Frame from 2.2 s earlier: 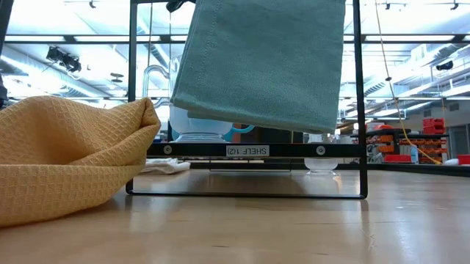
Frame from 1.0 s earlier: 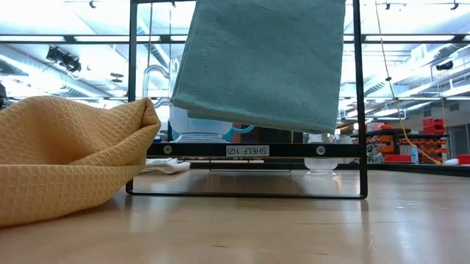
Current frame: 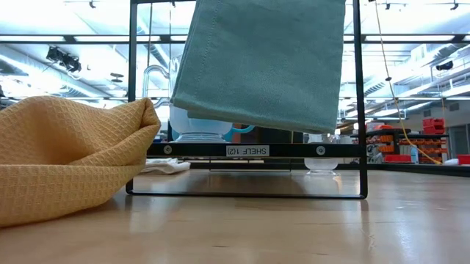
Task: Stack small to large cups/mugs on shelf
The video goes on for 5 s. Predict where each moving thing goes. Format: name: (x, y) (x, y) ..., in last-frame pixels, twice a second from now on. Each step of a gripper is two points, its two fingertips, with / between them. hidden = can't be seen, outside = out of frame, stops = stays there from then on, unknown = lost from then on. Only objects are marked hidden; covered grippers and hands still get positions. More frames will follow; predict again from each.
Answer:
dark blue mug: hidden hidden (330, 44) (330, 65) (322, 89) (307, 111) (305, 114) (305, 118) (308, 120) (308, 117) (315, 106)
robot's right gripper: outside outside outside (356, 23)/(354, 28) (337, 52)/(336, 56) (331, 75)/(330, 78) (329, 80)/(328, 84) (331, 89)/(330, 92) (335, 92)/(334, 96) (327, 85)/(326, 88) (320, 81)/(320, 82)

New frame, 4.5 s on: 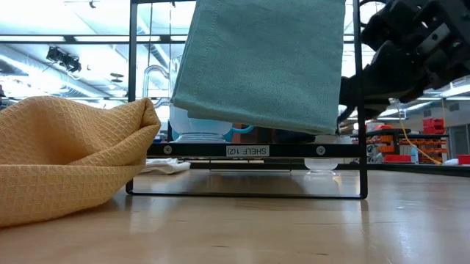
dark blue mug: (308, 117) (315, 106) (319, 98) (307, 104) (302, 107) (298, 108) (294, 112) stops
robot's right gripper: (327, 85)/(326, 88) (320, 81)/(320, 82) (317, 59)/(317, 60) (288, 71)/(288, 72) (287, 82)/(287, 83) (287, 94)/(286, 95) (290, 106)/(288, 109) (291, 104)/(288, 109) (297, 103)/(294, 107) (299, 105)/(295, 109) (306, 102)/(303, 105)

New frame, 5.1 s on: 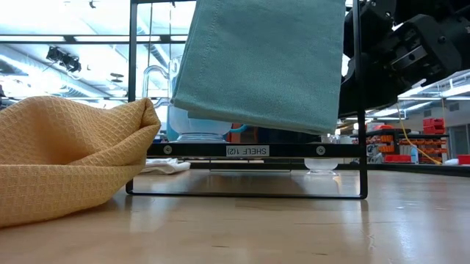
robot's right gripper: (306, 102)/(303, 105) (310, 106)/(306, 110) (314, 103)/(307, 110) (329, 105)/(321, 112) (334, 105)/(326, 112) (383, 104)/(375, 110) (350, 76)/(353, 80) (330, 87)/(335, 93) (306, 111)/(313, 115) (330, 117)/(336, 120) (334, 126)/(341, 129)

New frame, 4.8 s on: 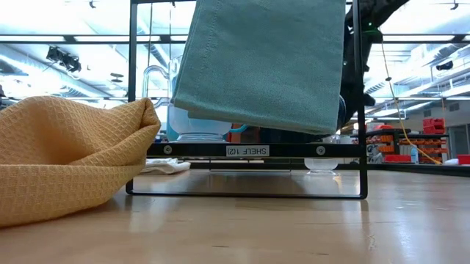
clear footed glass mug: (322, 144) (322, 144) (322, 144) (328, 136) (344, 116) (351, 90) (345, 57) (339, 24) (333, 9) (328, 23) (324, 38)
robot's right gripper: (334, 122)/(340, 125) (329, 127)/(336, 131) (327, 136)/(334, 139) (329, 140)/(330, 141) (336, 135)/(336, 135) (363, 65)/(363, 65) (349, 17)/(349, 18) outside (307, 1)/(307, 1) (303, 6)/(303, 6) (300, 20)/(300, 20)

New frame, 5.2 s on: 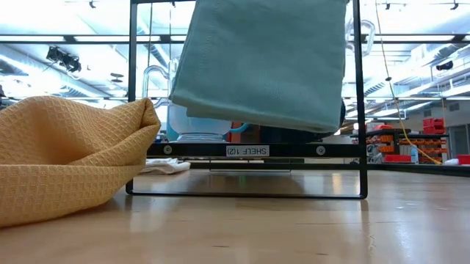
clear footed glass mug: (322, 43) (315, 60) (313, 76) (313, 79) (313, 82) (312, 87) (311, 91) (314, 93) stops
robot's right gripper: (297, 23)/(297, 23) (288, 34)/(288, 34) (284, 50)/(284, 50) (284, 52)/(284, 52) (284, 52)/(284, 52) (284, 64)/(284, 64) (282, 66)/(281, 67) (287, 65)/(285, 67) (289, 64)/(284, 69) (290, 64)/(284, 69) (291, 54)/(283, 62)

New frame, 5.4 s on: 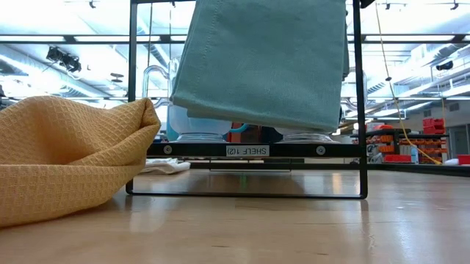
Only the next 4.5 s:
robot's right gripper: (290, 57)/(282, 65) (284, 24)/(276, 33) outside outside (398, 6)/(394, 16) (385, 4)/(380, 13) (378, 2)/(373, 10) (377, 26)/(373, 31) (374, 50)/(370, 53) (371, 55)/(370, 56)

